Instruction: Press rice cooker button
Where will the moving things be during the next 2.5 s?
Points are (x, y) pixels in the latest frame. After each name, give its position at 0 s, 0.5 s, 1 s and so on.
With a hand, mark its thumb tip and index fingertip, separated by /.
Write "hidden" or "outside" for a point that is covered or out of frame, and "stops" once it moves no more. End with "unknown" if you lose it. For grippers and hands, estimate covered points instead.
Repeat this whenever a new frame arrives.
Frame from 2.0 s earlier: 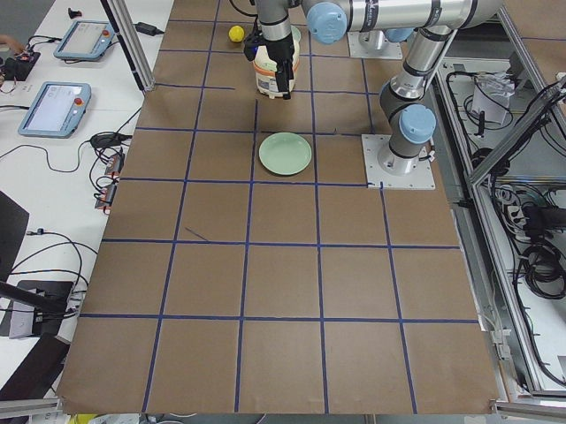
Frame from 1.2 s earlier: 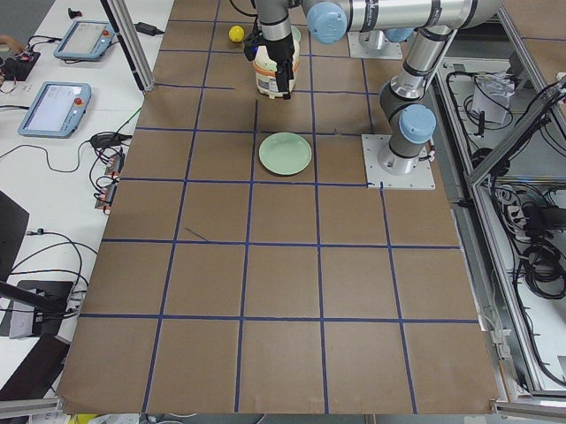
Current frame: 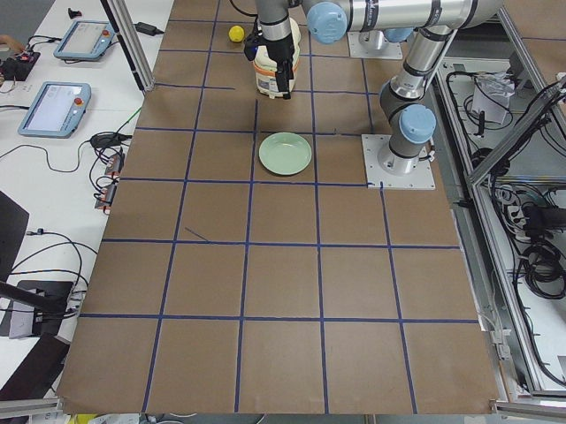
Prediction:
human hand: (17, 51)/(24, 50) outside outside outside outside (20, 40)/(27, 38)

